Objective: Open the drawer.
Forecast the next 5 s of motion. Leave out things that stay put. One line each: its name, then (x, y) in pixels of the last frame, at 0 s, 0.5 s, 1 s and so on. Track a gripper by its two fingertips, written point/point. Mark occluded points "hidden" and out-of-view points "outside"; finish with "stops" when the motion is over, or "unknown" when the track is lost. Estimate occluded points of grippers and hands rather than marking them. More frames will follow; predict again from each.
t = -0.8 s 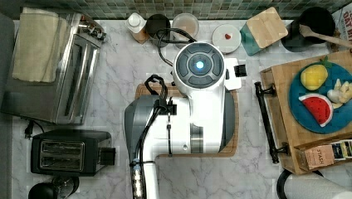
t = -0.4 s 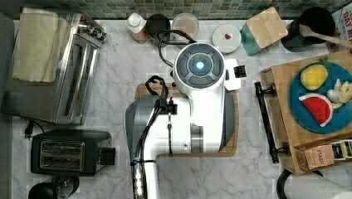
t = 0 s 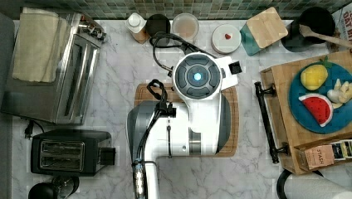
wooden drawer with black handle: (301, 115) (301, 115) (301, 115) (301, 115) (301, 115) (301, 115) (301, 115) (301, 115) (301, 116) (298, 116) (288, 119)
gripper: (208, 91)/(183, 78) (217, 93)/(189, 95) (239, 99)/(213, 104) (263, 100)/(236, 103) (271, 106)/(246, 110) (272, 103)/(248, 109) (277, 106)/(253, 111) (273, 114)/(250, 117) (269, 116)/(246, 119) (266, 118)/(244, 121) (252, 120)/(230, 122)

